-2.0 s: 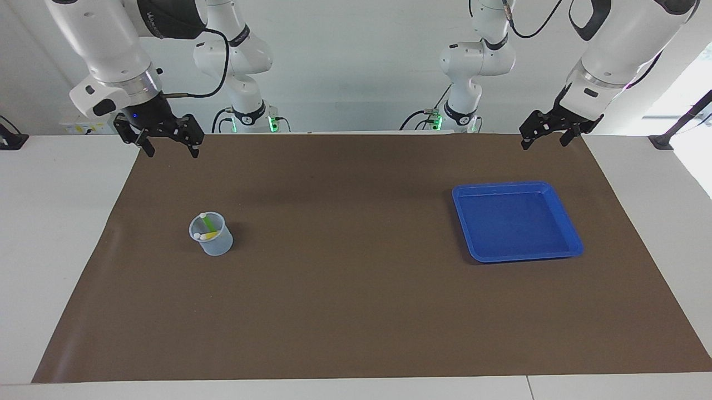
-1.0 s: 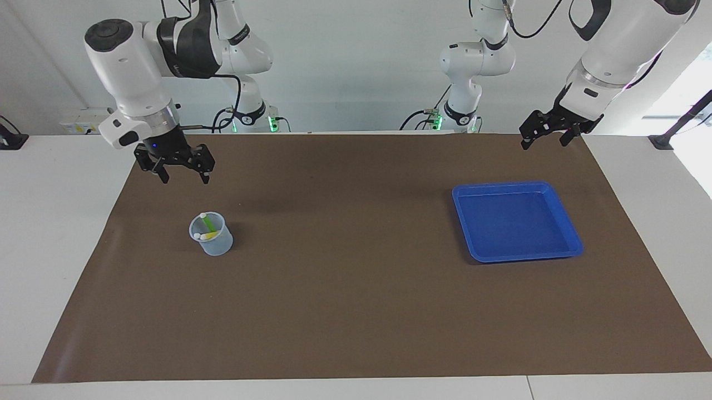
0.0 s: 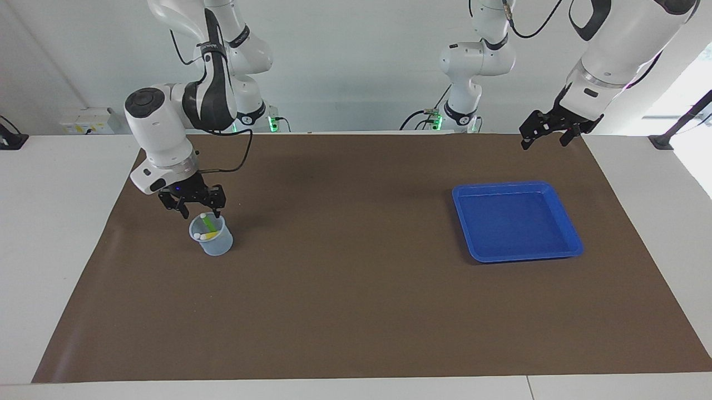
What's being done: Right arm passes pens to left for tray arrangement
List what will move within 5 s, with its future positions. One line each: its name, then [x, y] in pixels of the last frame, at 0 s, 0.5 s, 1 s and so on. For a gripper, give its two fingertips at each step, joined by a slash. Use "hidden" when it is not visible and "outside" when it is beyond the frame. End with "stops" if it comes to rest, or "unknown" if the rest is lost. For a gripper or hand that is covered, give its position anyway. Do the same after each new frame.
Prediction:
green pen: [210, 227] [209, 227] [202, 224] [198, 196] [273, 191] [355, 182] [410, 171] [441, 151] [449, 141] stops
robot's left gripper: [527, 146]/[563, 142] [527, 146]/[563, 142] [527, 145]/[562, 141] [531, 139]/[566, 135] [525, 140]/[556, 134] [515, 150]/[523, 134] [499, 153]/[493, 133] [484, 158]/[469, 136] [454, 158]/[445, 134] [459, 158]/[449, 135] [454, 155]/[449, 143]
robot's right gripper: [188, 217]/[217, 216] [198, 220]/[212, 220] [192, 214]/[199, 214] [181, 183]/[188, 183] [261, 177]/[267, 177] [341, 166]/[344, 168] [394, 158]/[396, 161] [425, 134]/[428, 137] [433, 127]/[436, 130] stops

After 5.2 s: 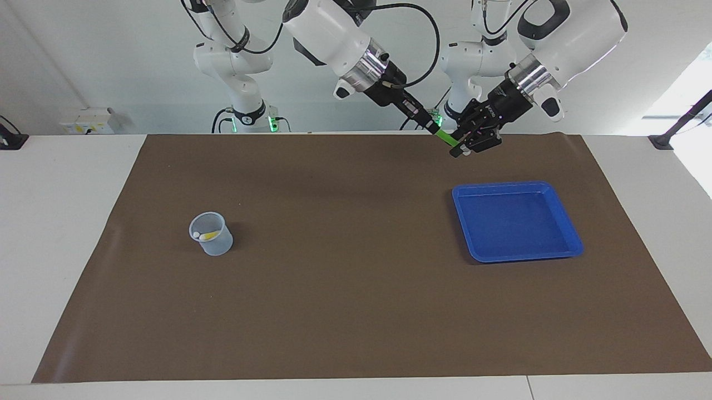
green pen: [449, 140] [451, 142] [451, 142] [461, 142] [484, 151] [502, 170] [506, 196] [499, 217] [497, 222] [499, 223] [506, 224]
robot's left gripper: [455, 154]/[450, 144] [459, 151]/[456, 144] [460, 149]/[458, 144] [472, 150]/[469, 146] [498, 157]/[496, 154] [511, 179]/[513, 177] [513, 209]/[517, 208] [500, 227]/[505, 227] [498, 232]/[503, 232] [495, 232]/[503, 232] [488, 231]/[515, 230]
robot's right gripper: [433, 127]/[437, 130] [433, 129]/[437, 131] [434, 128]/[437, 131] [419, 130]/[434, 141] [345, 163]/[370, 175] [256, 197]/[287, 203] [197, 215]/[232, 216] [177, 226]/[210, 210] [174, 234]/[197, 208] [182, 252]/[197, 223] [188, 251]/[201, 222]

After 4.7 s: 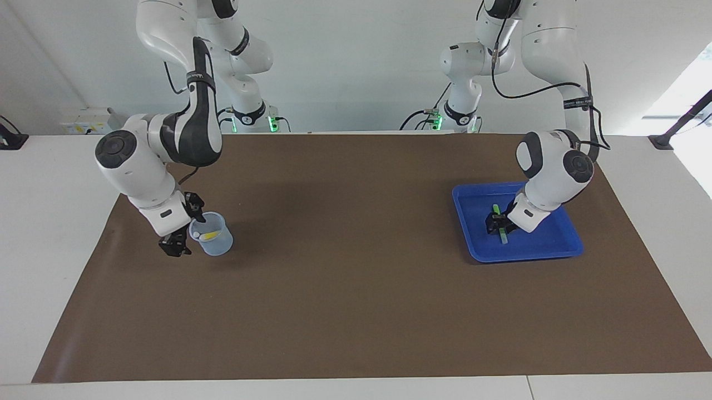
purple pen: [207, 240] [207, 240] [207, 240] [207, 240] [207, 240] [207, 240] [206, 238] [208, 219] [232, 194] [302, 187] [378, 178]
robot's left gripper: [492, 232]/[509, 232] [489, 231]/[516, 230] [491, 231]/[519, 230] [499, 222]/[527, 219] [502, 206]/[527, 198] [503, 198]/[526, 189] [502, 198]/[526, 189] [500, 198]/[523, 189] [500, 196]/[519, 185] [502, 186]/[513, 171] [510, 168]/[506, 147]
robot's right gripper: [188, 253]/[201, 223] [187, 249]/[199, 221] [188, 246]/[197, 224] [191, 246]/[199, 224] [193, 246]/[201, 225] [195, 242]/[200, 229] [196, 238]/[199, 231] [194, 217]/[197, 211] [219, 187]/[225, 182] [285, 184]/[291, 181] [353, 174]/[358, 172]

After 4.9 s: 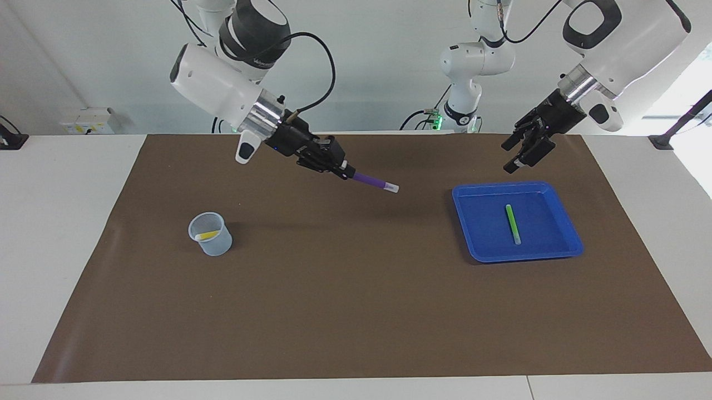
purple pen: [373, 181] [418, 156] [440, 142] [443, 139] [443, 139] [443, 139] [443, 140] [446, 142] [472, 150] [503, 164] [508, 182]
robot's left gripper: [509, 170]/[506, 149] [511, 156]/[496, 133] [467, 154]/[454, 130] [456, 150]/[442, 127] [457, 152]/[442, 132] [451, 151]/[444, 140] [448, 148]/[446, 144] [452, 150]/[449, 146] [477, 156]/[474, 152] [511, 173]/[511, 169] [513, 192]/[517, 190]
robot's right gripper: [346, 177]/[351, 175] [395, 151]/[400, 150] [417, 135]/[422, 135] [419, 134]/[424, 133] [419, 134]/[424, 133] [419, 134]/[424, 133] [419, 135]/[424, 134] [409, 140]/[423, 138] [367, 162]/[394, 161] [292, 187]/[323, 191] [213, 208]/[246, 212]

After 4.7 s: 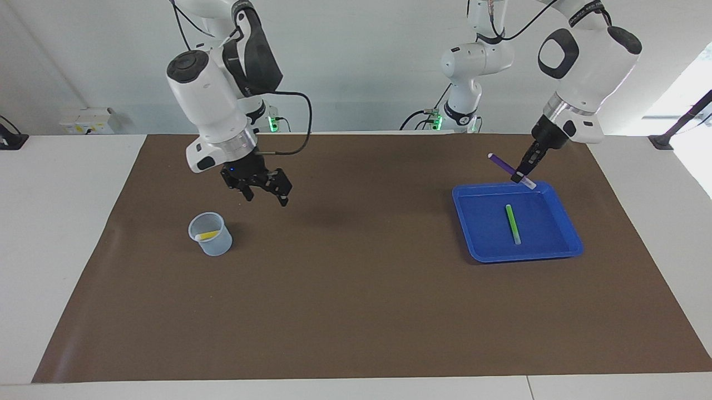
purple pen: [512, 171] [505, 190] [498, 210] [494, 221] stops
yellow pen: [209, 236] [209, 236] [209, 236] [209, 236] [209, 236] [209, 235] [208, 231] [207, 211] [248, 192] [333, 184] [401, 173]
robot's left gripper: [517, 180]/[519, 177] [507, 206]/[511, 205] [497, 223]/[501, 223] [492, 229]/[497, 229] [486, 228]/[506, 227] [485, 228]/[510, 226] [491, 219]/[516, 217] [505, 199]/[531, 193] [503, 174]/[523, 161] [497, 168]/[505, 148] [494, 161]/[485, 139]
robot's right gripper: [253, 199]/[285, 203] [193, 212]/[228, 216] [185, 231]/[218, 234] [183, 236]/[209, 238] [187, 237]/[207, 239] [189, 238]/[207, 239] [195, 239]/[201, 239] [184, 207]/[190, 208] [225, 194]/[231, 195] [309, 187]/[313, 189] [379, 173]/[382, 176]

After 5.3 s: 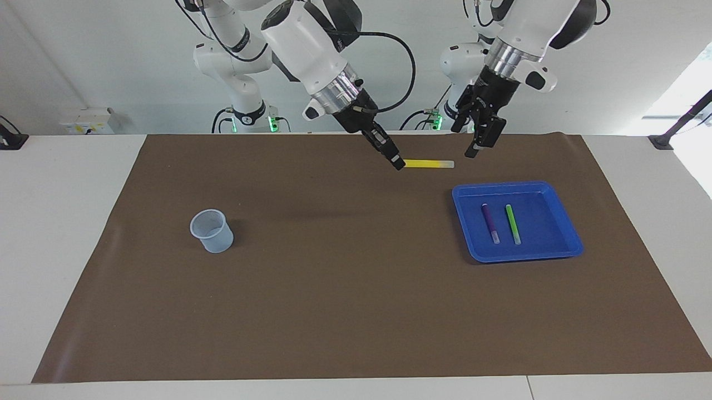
yellow pen: [427, 163] [433, 159] [439, 153] [442, 150] [442, 150] [442, 150] [442, 151] [450, 153] [486, 165] [533, 180] [548, 192]
robot's left gripper: [471, 155]/[457, 133] [465, 140]/[445, 122] [457, 154]/[436, 135] [455, 165]/[434, 145] [455, 163]/[437, 146] [449, 161]/[441, 153] [445, 159]/[441, 155] [451, 160]/[447, 156] [498, 173]/[494, 169] [538, 187]/[536, 183] [552, 197]/[554, 194]
robot's right gripper: [399, 164]/[401, 167] [406, 159]/[409, 162] [414, 153]/[417, 155] [416, 151]/[419, 153] [416, 151]/[419, 153] [416, 151]/[419, 153] [416, 152]/[419, 154] [387, 159]/[403, 168] [286, 178]/[315, 185] [207, 196]/[241, 200] [174, 185]/[212, 190]

